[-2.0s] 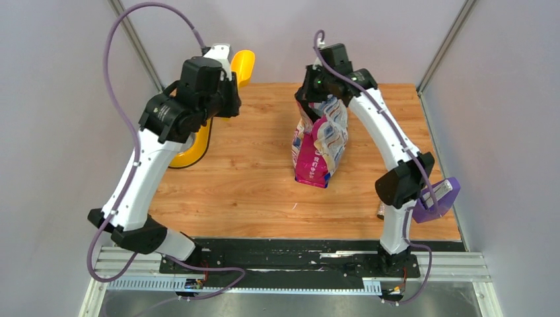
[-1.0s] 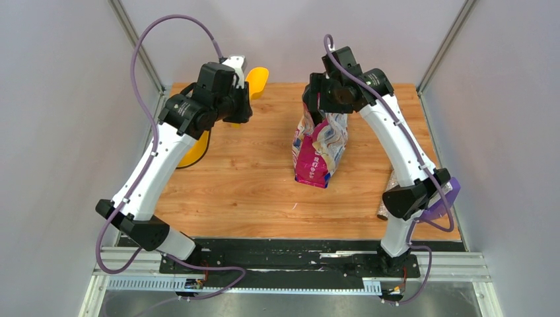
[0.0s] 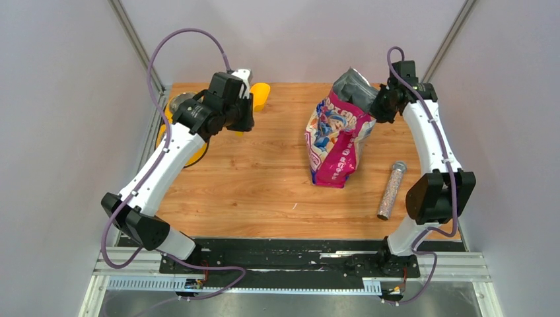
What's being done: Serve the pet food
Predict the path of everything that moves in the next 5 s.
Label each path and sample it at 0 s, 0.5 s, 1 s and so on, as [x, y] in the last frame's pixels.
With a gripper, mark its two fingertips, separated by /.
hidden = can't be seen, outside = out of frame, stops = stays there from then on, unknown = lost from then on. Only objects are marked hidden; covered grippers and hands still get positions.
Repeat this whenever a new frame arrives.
yellow scoop: [254, 106] [257, 110] [230, 106] [217, 119] [235, 139] [246, 144] [252, 153] [257, 163] [268, 163] [278, 149] [277, 150]
pink pet food bag: [339, 131] [331, 135] [306, 141] [295, 145] [298, 144] [299, 146] [301, 149] [304, 152] [309, 150] [315, 137] [313, 137]
robot's left gripper: [248, 122]/[253, 123] [251, 128]/[256, 129] [228, 125]/[234, 125] [212, 133]/[217, 133] [230, 159]/[235, 160] [234, 159]/[239, 161] [242, 175]/[246, 177] [243, 181]/[247, 183] [258, 179]/[262, 181] [268, 164]/[272, 165] [266, 164]/[270, 165]
robot's right gripper: [368, 118]/[369, 119] [347, 111]/[348, 111] [297, 126]/[298, 126] [277, 138]/[278, 138] [284, 131]/[285, 130] [281, 140]/[282, 139] [283, 141]/[284, 141] [292, 162]/[293, 161] [301, 154]/[302, 153] [310, 141]/[311, 141] [306, 146]/[307, 146]

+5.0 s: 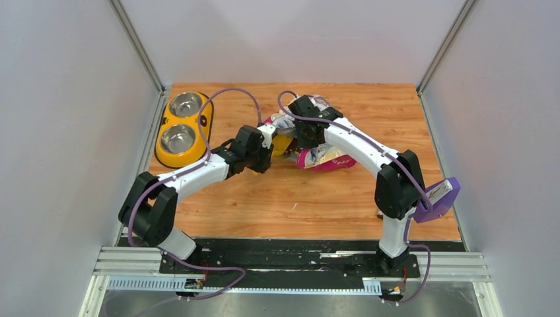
yellow scoop: [277, 150] [281, 150] [285, 148] [287, 147] [283, 153] [287, 154] [292, 154] [290, 154] [283, 157] [275, 154] [267, 155]
pink pet food bag: [313, 137] [318, 136] [321, 134] [324, 135] stops
robot's left gripper: [266, 164]/[270, 165] [268, 167]/[272, 169] [276, 161]/[280, 163] [276, 157]/[279, 160] [266, 164]/[269, 167] [270, 165]/[273, 168] [278, 165]/[281, 167] [278, 165]/[282, 167] [269, 174]/[272, 176] [262, 171]/[266, 173] [256, 176]/[259, 179]
robot's right gripper: [306, 148]/[307, 147] [312, 150]/[313, 150] [316, 147]/[317, 147] [316, 148]/[317, 148] [321, 154]/[322, 154] [319, 156]/[320, 156] [318, 157]/[319, 157] [321, 155]/[322, 155] [323, 152]/[324, 152] stops

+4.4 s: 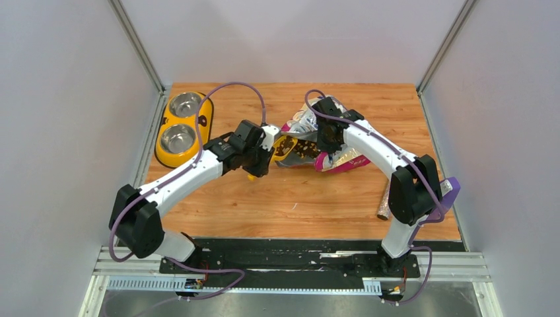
yellow scoop: [277, 154] [268, 155] [260, 156] [240, 147] [216, 141] [197, 140] [190, 141] [185, 141] [183, 140] [181, 139] [179, 136]
robot's left gripper: [264, 170]/[267, 172] [257, 176]/[260, 178] [247, 175]/[251, 177] [231, 165]/[236, 166] [212, 159]/[217, 158] [199, 161]/[204, 159] [197, 164]/[201, 162] [196, 158]/[199, 155] [198, 153]/[200, 149] [198, 150]/[199, 146] [197, 143]/[197, 139]

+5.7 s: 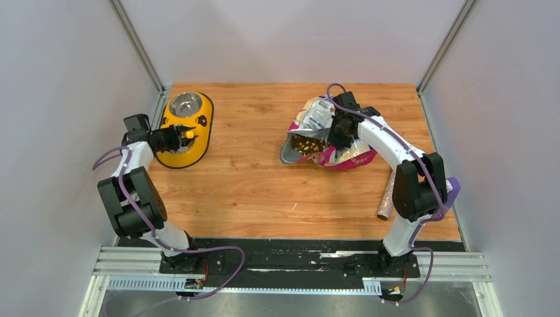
yellow scoop: [179, 134] [179, 131] [222, 139] [264, 148] [270, 149] [275, 159] [278, 162] [282, 155] [287, 154] [292, 155] [286, 156]
robot's left gripper: [196, 133]/[195, 129] [195, 133]/[195, 129] [235, 151]/[239, 150] [251, 164]/[255, 167] [255, 161]/[258, 165] [255, 173]/[258, 176] [261, 173]/[264, 176] [265, 166]/[268, 169] [269, 165]/[272, 168] [275, 165]/[278, 168] [268, 168]/[271, 171]
robot's right gripper: [330, 148]/[331, 148] [330, 148]/[331, 148] [329, 147]/[330, 148] [328, 147]/[329, 148] [326, 149]/[327, 149] [319, 149]/[321, 149] [311, 152]/[312, 152] [315, 155]/[316, 155] stops

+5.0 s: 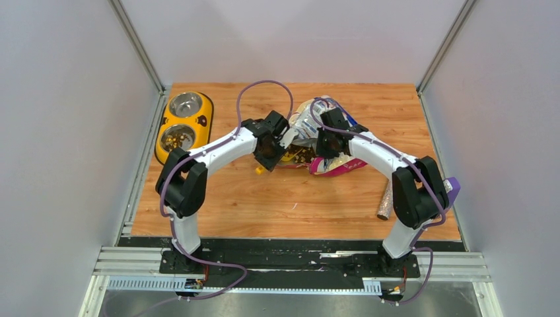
yellow scoop: [286, 156] [278, 162] [271, 166] [266, 163] [260, 154] [244, 130] [205, 131] [190, 136] [184, 138] stops
robot's left gripper: [269, 168]/[272, 171] [259, 176]/[262, 180] [254, 185]/[257, 188] [250, 182]/[254, 185] [245, 177]/[250, 180] [236, 151]/[241, 152] [208, 155]/[212, 153] [201, 150]/[204, 146] [203, 148]/[206, 144] [203, 146]/[204, 141] [203, 142]/[202, 137]

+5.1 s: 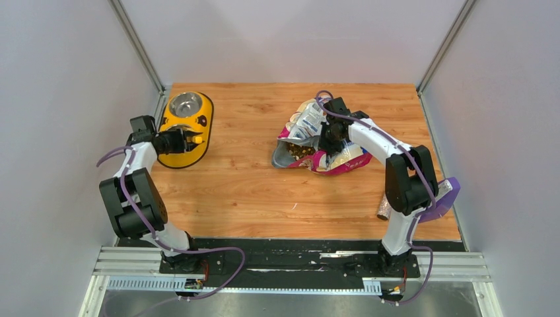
yellow scoop: [182, 137] [186, 134] [193, 131] [233, 145] [261, 164] [273, 165] [283, 160] [284, 158] [289, 156] [292, 155] [284, 158]
robot's left gripper: [202, 139]/[201, 134] [199, 133]/[197, 128] [206, 138]/[206, 134] [243, 167]/[247, 166] [248, 185]/[253, 187] [255, 183]/[259, 185] [266, 177]/[270, 179] [267, 174]/[271, 176] [271, 170]/[275, 172] [275, 167]/[279, 169] [267, 174]/[271, 176]

